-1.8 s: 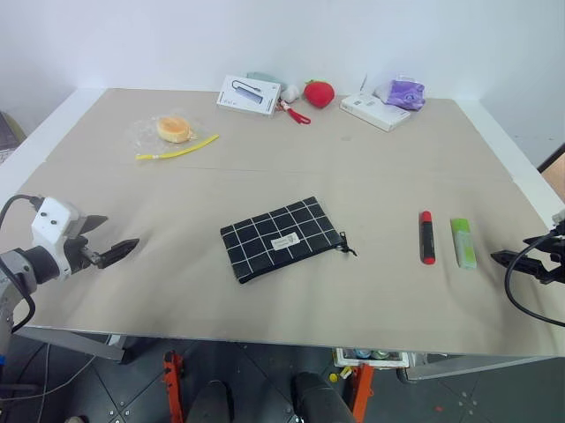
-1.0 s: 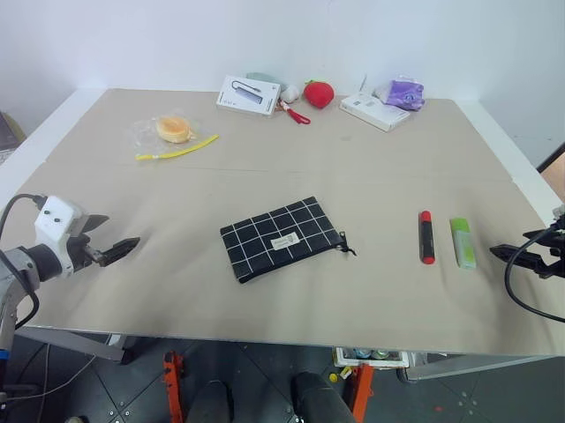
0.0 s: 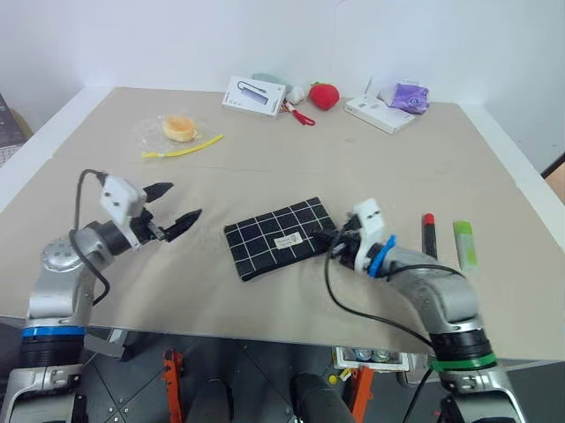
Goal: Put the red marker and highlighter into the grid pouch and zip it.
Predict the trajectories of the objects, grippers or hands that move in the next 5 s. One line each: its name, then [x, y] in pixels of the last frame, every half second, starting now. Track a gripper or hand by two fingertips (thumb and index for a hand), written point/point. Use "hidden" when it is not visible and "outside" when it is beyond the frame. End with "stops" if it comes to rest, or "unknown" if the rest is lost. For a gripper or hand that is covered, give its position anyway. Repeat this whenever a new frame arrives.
red and black marker: [430, 240] [426, 242] [426, 243] [427, 244] [432, 246] [436, 247] [440, 248] stops
green highlighter: [465, 245] [460, 247] [461, 248] [462, 250] [466, 252] [471, 254] [477, 255] stops
left gripper: [174, 184]/[202, 210] [230, 237]/[226, 278] [246, 240]/[243, 266] [262, 243]/[261, 253] [272, 244]/[271, 247] [276, 243]/[274, 247] [279, 242]/[277, 246] stops
right gripper: [311, 234]/[327, 230] [313, 241]/[320, 237] [313, 243]/[319, 238] [313, 244]/[319, 239] [319, 245]/[326, 240] [329, 248]/[339, 242] [340, 251]/[352, 243] [336, 252]/[342, 249] [319, 260]/[324, 257] [299, 270]/[304, 266] [294, 271]/[298, 267]
human hand: outside outside outside outside outside outside [2, 186]/[11, 182] [7, 168]/[24, 167] [16, 146]/[46, 146] [22, 144]/[51, 145] outside

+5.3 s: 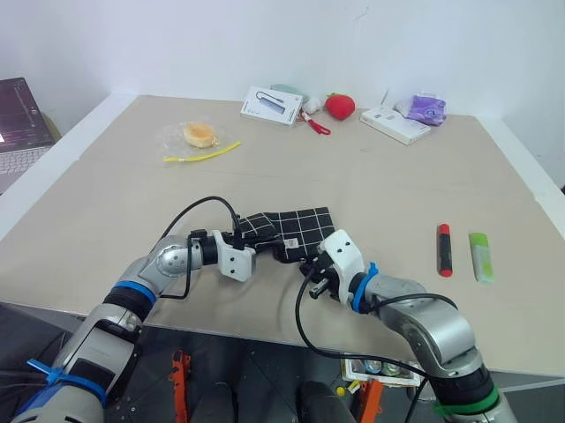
black grid zipper pouch: [287, 235] [290, 240] [299, 226] [298, 228] [298, 227] [299, 227] [301, 226] [302, 226] [303, 224] [302, 220] [307, 219]
red and black marker: [445, 250] [442, 249] [442, 249] [441, 249] [443, 249] [423, 240] [380, 229] [367, 256] [352, 243] [329, 232] [330, 225]
left gripper: [282, 237]/[281, 241] [288, 242]/[287, 247] [287, 240]/[287, 245] [286, 239]/[285, 243] [287, 238]/[286, 242] [288, 238]/[287, 242] [290, 238]/[289, 243] [290, 239]/[289, 243] [291, 239]/[290, 244] [292, 240]/[291, 245] [292, 234]/[292, 239]
right gripper: [299, 268]/[304, 264] [296, 275]/[300, 271] [328, 246]/[341, 241] [385, 217]/[421, 212] [421, 237]/[461, 237] [408, 249]/[436, 246] [384, 246]/[394, 236] [375, 268]/[381, 257] [349, 252]/[355, 242] [317, 245]/[321, 234] [323, 244]/[327, 220]

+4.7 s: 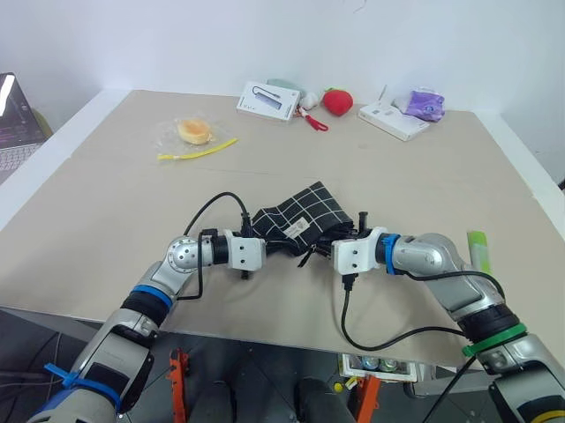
black grid zipper pouch: [301, 220] [310, 218] [317, 219] [319, 221] [321, 219] [324, 219] stops
red and black marker: [325, 230] [333, 221] [341, 218] [347, 220] [350, 217] [354, 218] hidden hidden hidden hidden hidden
green highlighter: [479, 256] [478, 256] [478, 256] [479, 256] [480, 255] [478, 246] [431, 227] [394, 227] [381, 228] [369, 222] [369, 218]
left gripper: [292, 241]/[291, 245] [292, 230]/[293, 235] [293, 224]/[295, 229] [295, 223]/[296, 227] [295, 219]/[297, 224] [297, 219]/[298, 224] [298, 219]/[300, 224] [299, 220]/[301, 224] stops
right gripper: [313, 245]/[315, 234] [330, 243]/[336, 210] [348, 240]/[358, 195] [393, 233]/[419, 206] [450, 241]/[491, 240] [462, 257]/[493, 258] [433, 246]/[448, 236] [406, 244]/[414, 225] [376, 239]/[380, 220] [354, 234]/[356, 217] [355, 232]/[356, 220]

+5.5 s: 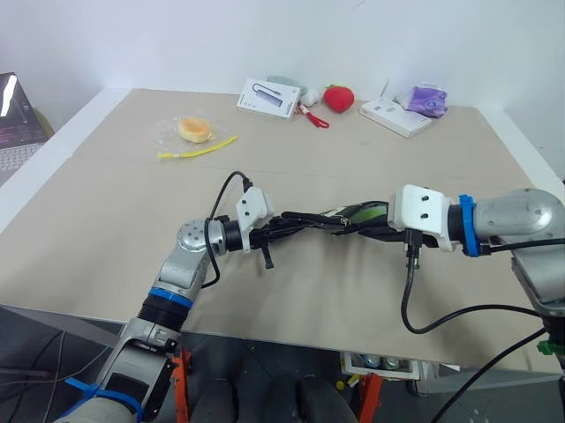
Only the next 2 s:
right gripper: [356, 231]/[357, 224] [356, 237]/[358, 219] [385, 225]/[386, 220] [407, 212]/[414, 203] [412, 197]/[429, 179]

